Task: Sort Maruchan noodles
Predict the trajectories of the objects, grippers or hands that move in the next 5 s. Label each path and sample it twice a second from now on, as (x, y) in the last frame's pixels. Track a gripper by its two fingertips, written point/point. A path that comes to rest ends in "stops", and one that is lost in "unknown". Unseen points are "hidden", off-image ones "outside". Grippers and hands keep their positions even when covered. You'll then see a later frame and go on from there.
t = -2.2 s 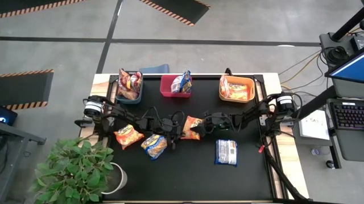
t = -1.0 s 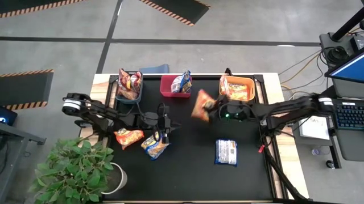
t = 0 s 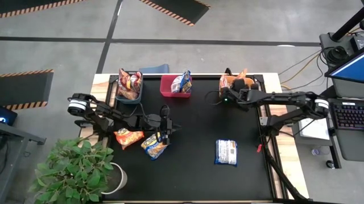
orange noodle packet: (240, 81) (238, 82) (236, 82) (235, 82) (236, 82) (238, 84) (238, 87) stops

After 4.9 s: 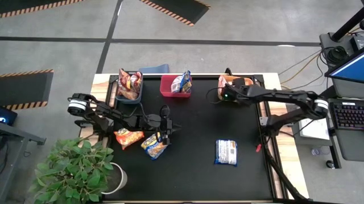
blue and white noodle packet: (226, 152) (226, 152) (226, 152) (226, 152) (226, 152) (226, 152) (224, 151) (216, 142) (212, 140) (204, 134) (201, 133)
left gripper: (181, 128)/(181, 126) (182, 128)/(182, 126) (182, 127)/(182, 125) (182, 127)/(182, 125) (182, 127)/(182, 125) (182, 127)/(182, 125) (182, 127)/(182, 125) (184, 127)/(184, 124) (187, 125)/(187, 122) (189, 126)/(188, 121) (188, 131)/(188, 126)
right gripper: (234, 85)/(239, 86) (222, 100)/(226, 102) (216, 125)/(221, 129) (217, 132)/(224, 136) (218, 143)/(229, 149) (220, 147)/(230, 154) (220, 147)/(226, 152) (214, 140)/(219, 145) (215, 138)/(219, 143) (208, 131)/(211, 138) (204, 120)/(207, 127)

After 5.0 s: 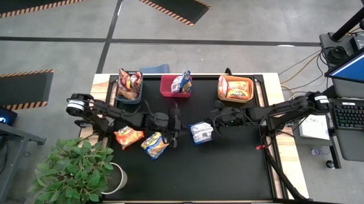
blue and white noodle packet: (201, 133) (201, 133) (201, 133) (201, 132) (200, 133) (199, 134) (197, 134) (195, 135) (194, 135) (195, 133) (193, 124)
left gripper: (188, 131)/(188, 126) (184, 139)/(185, 133) (183, 147)/(183, 140) (183, 151)/(184, 143) (185, 151)/(186, 142) (187, 149)/(188, 140) (189, 147)/(189, 137) (191, 143)/(191, 136) (192, 140)/(192, 135) (192, 136)/(192, 133) (191, 124)/(189, 121)
right gripper: (204, 120)/(207, 127) (201, 127)/(205, 134) (203, 132)/(206, 139) (203, 136)/(207, 139) (201, 137)/(206, 138) (199, 137)/(204, 138) (197, 137)/(201, 137) (194, 134)/(197, 136) (193, 132)/(196, 135) (195, 130)/(198, 135) (206, 117)/(209, 123)

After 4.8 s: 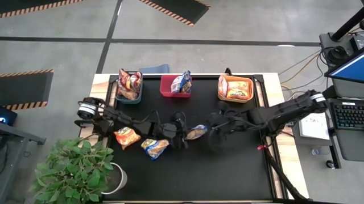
blue and white noodle packet: (196, 133) (190, 111) (181, 96) (173, 80) (170, 76) (171, 80) stops
left gripper: (192, 133)/(191, 130) (188, 111)/(187, 108) (181, 97)/(179, 95) (175, 84)/(172, 83) (172, 81)/(170, 80) (173, 84)/(171, 83) (173, 85)/(170, 83) (173, 85)/(168, 82) (173, 85)/(169, 83) (174, 86)/(170, 83) (184, 99)/(181, 94)
right gripper: (204, 121)/(207, 128) (210, 111)/(213, 114) (212, 102)/(215, 107) (215, 94)/(217, 99) (216, 91)/(218, 96) stops

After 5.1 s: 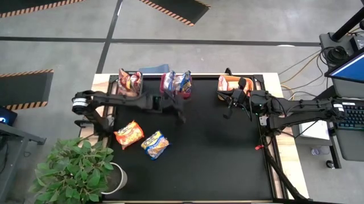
blue and yellow noodle packet: (155, 145) (155, 145) (155, 145) (155, 145) (157, 145) (158, 146) (160, 146) (163, 145) (169, 145) (183, 141) (186, 140)
left gripper: (186, 103)/(183, 96) (165, 143)/(159, 135) (163, 149)/(154, 137) (163, 151)/(154, 140) (163, 150)/(156, 141) (163, 150)/(158, 143) (163, 149)/(160, 144) (165, 149)/(163, 144) (170, 148)/(168, 144) (180, 144)/(179, 140) (183, 143)/(181, 138)

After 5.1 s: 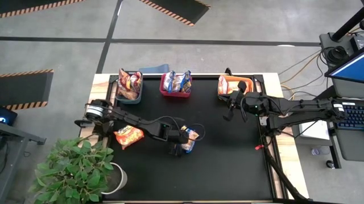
blue and yellow noodle packet: (186, 139) (185, 139) (185, 139) (185, 139) (185, 139) (185, 139) (185, 139) (183, 133) (183, 130) stops
left gripper: (183, 143)/(181, 138) (182, 146)/(180, 133) (174, 136)/(175, 126) (167, 129)/(168, 126) (168, 130)/(169, 126) (168, 130)/(169, 126) (169, 130)/(169, 126) (171, 131)/(171, 127) (176, 133)/(176, 129) (178, 135)/(178, 131) (177, 135)/(177, 132)
right gripper: (217, 95)/(219, 98) (217, 95)/(219, 98) (217, 95)/(219, 98) (217, 97)/(218, 100) (206, 113)/(208, 116) (192, 127)/(197, 132) (184, 133)/(189, 138) (185, 130)/(188, 133) (187, 126)/(189, 130) (190, 125)/(191, 128) (191, 125)/(192, 128)

